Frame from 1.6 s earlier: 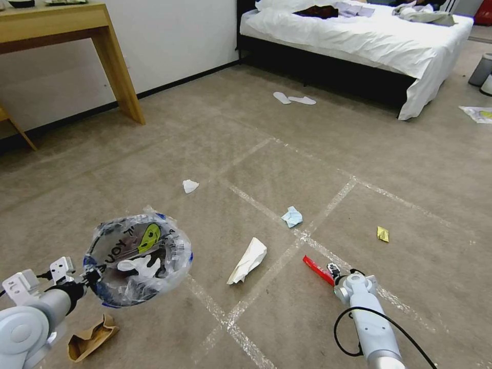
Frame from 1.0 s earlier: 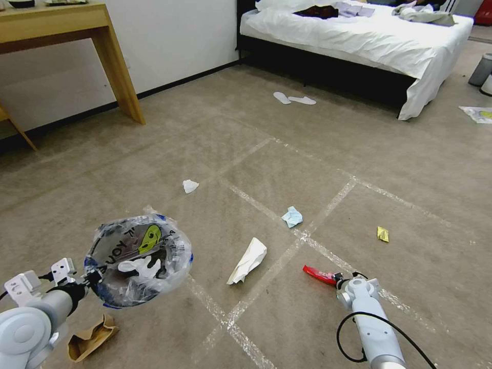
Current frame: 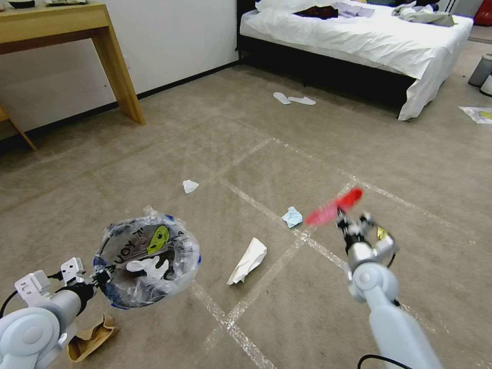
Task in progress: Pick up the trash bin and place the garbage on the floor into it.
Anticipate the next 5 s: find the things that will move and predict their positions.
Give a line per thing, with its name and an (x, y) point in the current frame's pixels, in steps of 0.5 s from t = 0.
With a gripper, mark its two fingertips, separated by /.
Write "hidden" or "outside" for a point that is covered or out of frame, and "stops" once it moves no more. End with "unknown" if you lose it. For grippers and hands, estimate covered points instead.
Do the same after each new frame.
plastic-lined trash bin: (148, 261) (150, 260) (153, 259) (156, 258) (156, 258) (156, 258) (158, 258) (158, 257) stops
red plastic wrapper: (334, 208) (280, 206) (225, 205) (171, 204) (174, 215) (174, 221) (162, 226) (150, 227) (148, 231) (149, 238) (144, 245)
robot's left gripper: (114, 267)/(114, 267) (121, 263)/(121, 262) (123, 263)/(123, 263) stops
robot's right gripper: (338, 200)/(338, 200) (260, 129)/(260, 129) (187, 166)/(187, 167) (177, 197)/(177, 197) (180, 207)/(180, 207) (182, 214)/(182, 214) (166, 218)/(166, 218) (153, 218)/(153, 218) (152, 224)/(152, 224) (154, 229)/(154, 230) (157, 231)/(151, 240)

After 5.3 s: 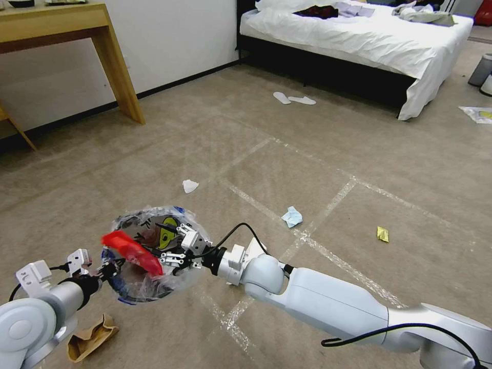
plastic-lined trash bin: (157, 254) (157, 256) (156, 257) (153, 256) (152, 257) (151, 261) (151, 263) (152, 264) (153, 265) stops
red plastic wrapper: (133, 252) (127, 255) (123, 257) (121, 257) (119, 258) (118, 261) (118, 263) (119, 264) (120, 265) stops
robot's left gripper: (124, 260)/(124, 260) (124, 261)/(124, 261) (122, 263)/(123, 262) (120, 262)/(120, 262) (119, 263)/(119, 263) (116, 267)/(116, 267) (117, 269)/(117, 269) stops
robot's right gripper: (160, 225)/(146, 247) (166, 218)/(144, 252) (174, 199)/(149, 233) (239, 136)/(209, 156) (280, 185)/(255, 180) (273, 246)/(250, 234) (267, 277)/(246, 263) (256, 283)/(236, 268) (260, 278)/(241, 264) (263, 276)/(244, 263) (256, 273)/(239, 263)

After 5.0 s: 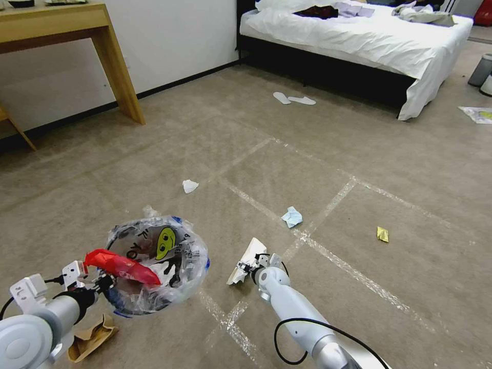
red plastic wrapper: (122, 267) (123, 268) (121, 268) (124, 266) (126, 264) (129, 262) stops
white paper bag: (248, 261) (248, 261) (247, 263) (245, 213) (243, 163) (235, 126) (199, 139) (173, 165) (162, 204) (153, 216) (145, 217)
robot's left gripper: (120, 271)/(120, 271) (121, 273)/(121, 273) (119, 273)/(119, 273) (118, 271)/(118, 271) (123, 268)/(123, 267) (126, 267)/(126, 266) stops
robot's right gripper: (256, 273)/(239, 263) (248, 271)/(240, 266) (242, 268)/(242, 268) (235, 255)/(235, 255) (249, 187)/(249, 187) (224, 148)/(224, 148) (190, 174)/(189, 174) (183, 208)/(183, 208) (177, 239)/(177, 239) (168, 246)/(168, 246) (156, 243)/(155, 243)

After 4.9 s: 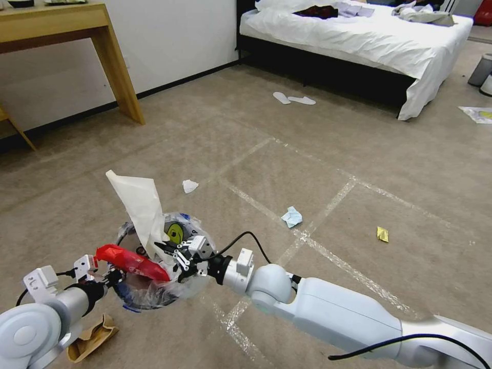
plastic-lined trash bin: (163, 261) (163, 263) (163, 263) (162, 263) (162, 263) (161, 261) (159, 261) (156, 259) (153, 257) stops
red plastic wrapper: (132, 263) (133, 263) (133, 262) (133, 262) (132, 262) (130, 261) (129, 261) (126, 260) (123, 258) stops
white paper bag: (145, 217) (146, 220) (146, 225) (145, 232) (145, 240) (141, 240) (141, 241) (138, 239) (134, 237) stops
robot's left gripper: (129, 267)/(129, 267) (129, 266)/(129, 266) (128, 266)/(128, 266) (128, 265)/(128, 265) (127, 266)/(128, 266) (126, 266)/(126, 266) (126, 266)/(126, 266) (122, 265)/(123, 265) (118, 263)/(119, 262) stops
robot's right gripper: (157, 243)/(157, 243) (160, 245)/(160, 246) (166, 248)/(166, 249) (173, 238)/(162, 254) (180, 232)/(159, 264) (189, 207)/(164, 236) (213, 172)/(186, 196) (323, 111)/(290, 117) (429, 149)/(382, 150) (415, 203)/(371, 200) (411, 200)/(367, 197)

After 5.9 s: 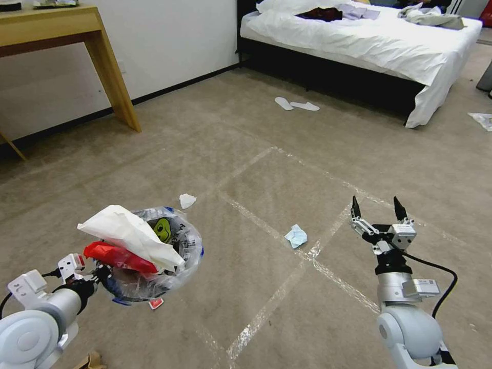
plastic-lined trash bin: (151, 255) (150, 254) (149, 254) (148, 254) (148, 254) (145, 254) (140, 253) stops
red plastic wrapper: (121, 256) (119, 256) (118, 256) (118, 256) (118, 256) (114, 256) (108, 255) stops
white paper bag: (131, 235) (129, 235) (129, 235) (129, 235) (129, 235) (125, 234) (118, 233) stops
light blue face mask: (296, 236) (299, 246) (300, 258) (303, 272) (305, 278) (305, 281) (307, 289) stops
robot's left gripper: (115, 260)/(115, 260) (114, 260)/(114, 259) (114, 260)/(114, 260) (113, 260)/(113, 260) (114, 260)/(114, 260) (110, 260)/(110, 260) (101, 259)/(101, 259) (102, 258)/(102, 258) (103, 260)/(103, 260) (104, 262)/(104, 261) (100, 263)/(100, 263)
robot's right gripper: (395, 200)/(354, 198) (389, 198)/(349, 197) (385, 200)/(347, 199) (385, 201)/(346, 199) (383, 202)/(345, 200) (381, 202)/(343, 201) (385, 202)/(346, 200) (388, 203)/(350, 199) (365, 271)/(338, 254) (341, 299)/(315, 286) (329, 298)/(304, 290)

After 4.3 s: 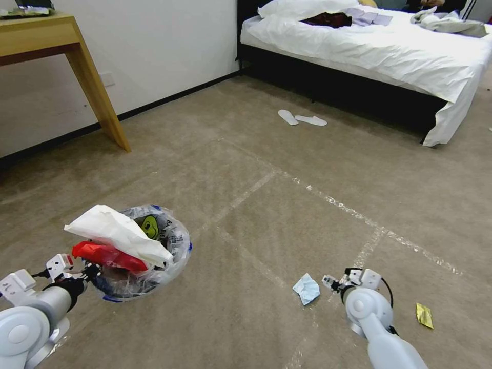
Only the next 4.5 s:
plastic-lined trash bin: (140, 253) (139, 254) (137, 256) (136, 257) (136, 258) (137, 259) (139, 258) (145, 259) (151, 260) (153, 259)
red plastic wrapper: (109, 256) (107, 257) (105, 259) (104, 260) (104, 261) (104, 261) (107, 261) (114, 261) (121, 261) (123, 260)
white paper bag: (119, 234) (117, 235) (115, 237) (114, 238) (114, 239) (114, 240) (117, 240) (124, 241) (132, 241) (134, 240)
light blue face mask: (307, 289) (307, 289) (307, 289) (307, 289) (307, 289) (307, 285) (302, 263) (262, 188) (200, 167) (153, 205)
robot's left gripper: (104, 260)/(105, 260) (102, 263)/(102, 263) (99, 263)/(100, 263) (99, 265)/(99, 264) (99, 265)/(99, 265) (100, 267)/(100, 267) (102, 266)/(102, 266) (110, 266)/(110, 266) (118, 266)/(118, 265) (118, 265)/(119, 265)
robot's right gripper: (353, 293)/(326, 277) (330, 298)/(304, 289) (329, 298)/(303, 292) (321, 287)/(297, 283) (318, 288)/(300, 284) (312, 287)/(308, 287) (305, 266)/(305, 266) (271, 170)/(271, 170) (188, 155)/(188, 155) (148, 205)/(148, 205)

